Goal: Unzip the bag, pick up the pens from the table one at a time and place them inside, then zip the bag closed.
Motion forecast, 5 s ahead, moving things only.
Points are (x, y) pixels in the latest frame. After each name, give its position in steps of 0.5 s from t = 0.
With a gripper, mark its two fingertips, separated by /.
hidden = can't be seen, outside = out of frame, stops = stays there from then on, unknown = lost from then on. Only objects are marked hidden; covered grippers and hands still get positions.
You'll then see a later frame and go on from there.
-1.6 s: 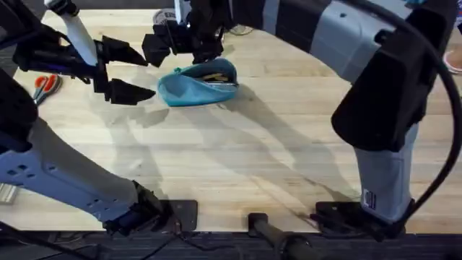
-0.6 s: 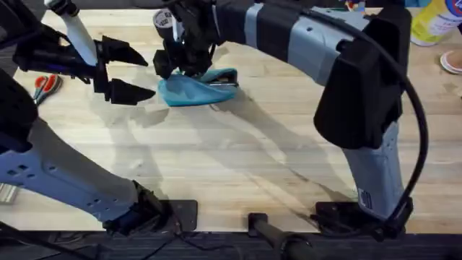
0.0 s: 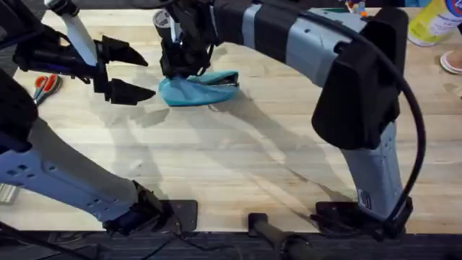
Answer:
teal zippered pencil pouch: (198, 89) (198, 85) (197, 82) (197, 79) (195, 77) (190, 74) (199, 86) stops
robot's right gripper: (174, 76)/(175, 76) (174, 70)/(174, 70) (174, 67)/(175, 67) (175, 54)/(175, 54) (175, 54)/(175, 54) (178, 39)/(178, 39) (149, 18)/(191, 18) (153, 24)/(195, 24) (181, 8)/(228, 11) outside (219, 35)/(264, 43)

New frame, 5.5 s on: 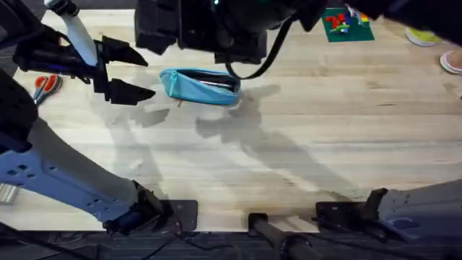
robot's right gripper: (164, 46)/(217, 56) (163, 46)/(216, 58) (159, 56)/(207, 67) (154, 59)/(199, 74) (154, 64)/(195, 79) (151, 68)/(190, 83) (148, 70)/(184, 84) (154, 70)/(188, 83) (158, 66)/(185, 77) (169, 69)/(180, 74) (176, 73)/(176, 73)

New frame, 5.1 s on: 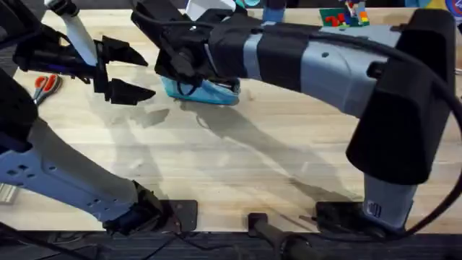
robot's left gripper: (148, 64)/(155, 89) (148, 64)/(155, 89) (148, 64)/(155, 89) (148, 64)/(155, 89) (148, 63)/(155, 88) (161, 51)/(168, 79) (175, 60)/(180, 83) (178, 68)/(180, 73) stops
robot's right gripper: (176, 72)/(176, 73) (169, 67)/(169, 67) (166, 61)/(166, 61) (166, 61)/(166, 61) (166, 61)/(166, 61) (166, 61)/(166, 61) (166, 61)/(166, 61) (166, 61)/(166, 61) (170, 61)/(170, 61) (205, 66)/(205, 66) (233, 60)/(234, 60)

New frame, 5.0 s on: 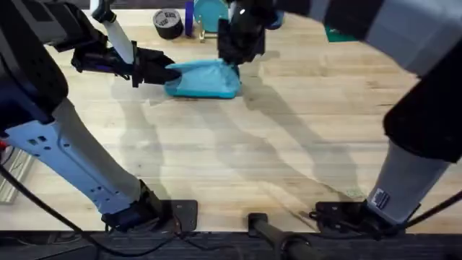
robot's left gripper: (180, 71)/(180, 71) (183, 70)/(183, 70) (183, 70)/(183, 70) (184, 70)/(184, 70) (181, 70)/(181, 70) (181, 70)/(181, 70) (181, 70)/(181, 70) (178, 59)/(183, 81) (168, 47)/(175, 74) (120, 41)/(150, 59) (104, 60)/(144, 63)
robot's right gripper: (233, 60)/(234, 60) (248, 50)/(248, 50) (256, 72)/(256, 72) (256, 74)/(256, 75) (258, 51)/(293, 52) (266, 72)/(296, 56) (257, 81)/(273, 52) (256, 83)/(270, 53) (255, 83)/(270, 52) (273, 32)/(293, 8) (290, 23)/(303, 6)

